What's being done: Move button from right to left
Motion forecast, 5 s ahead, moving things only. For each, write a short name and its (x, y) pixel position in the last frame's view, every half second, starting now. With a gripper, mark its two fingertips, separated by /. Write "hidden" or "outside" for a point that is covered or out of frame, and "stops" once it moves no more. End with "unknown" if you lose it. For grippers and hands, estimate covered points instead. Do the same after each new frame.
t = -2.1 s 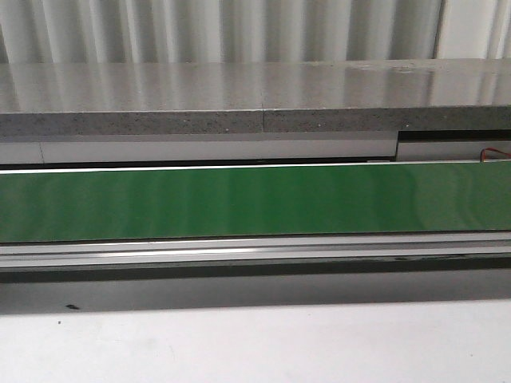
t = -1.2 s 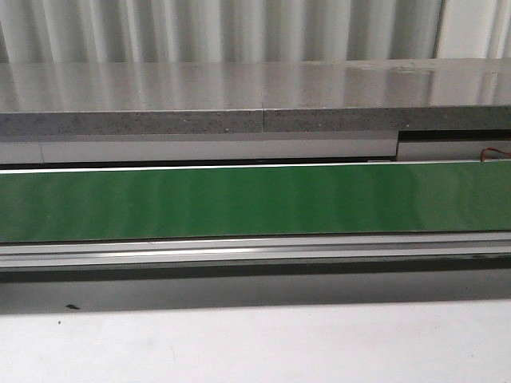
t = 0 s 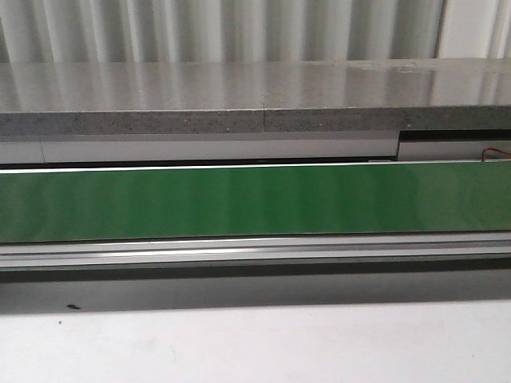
yellow push button with blue base: hidden hidden hidden hidden hidden hidden hidden (509, 167) (502, 176) (471, 177) (441, 178)

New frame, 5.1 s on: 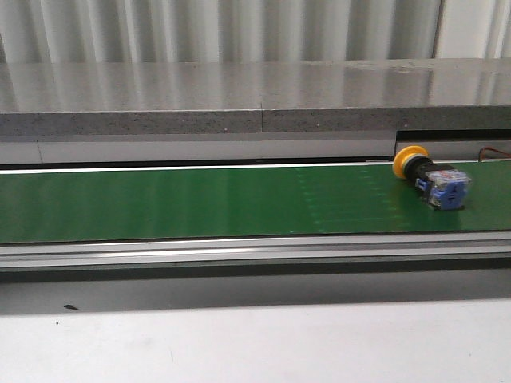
yellow push button with blue base: (434, 179) (398, 180) (362, 180) (326, 181) (288, 182) (252, 183) (233, 183) (172, 126) hidden hidden hidden
robot's left gripper: outside outside outside (121, 159)/(177, 136) (225, 191)/(278, 172) (233, 218)/(287, 208) (227, 219)/(258, 216) (168, 162)/(196, 157) (39, 142)/(65, 139) outside outside

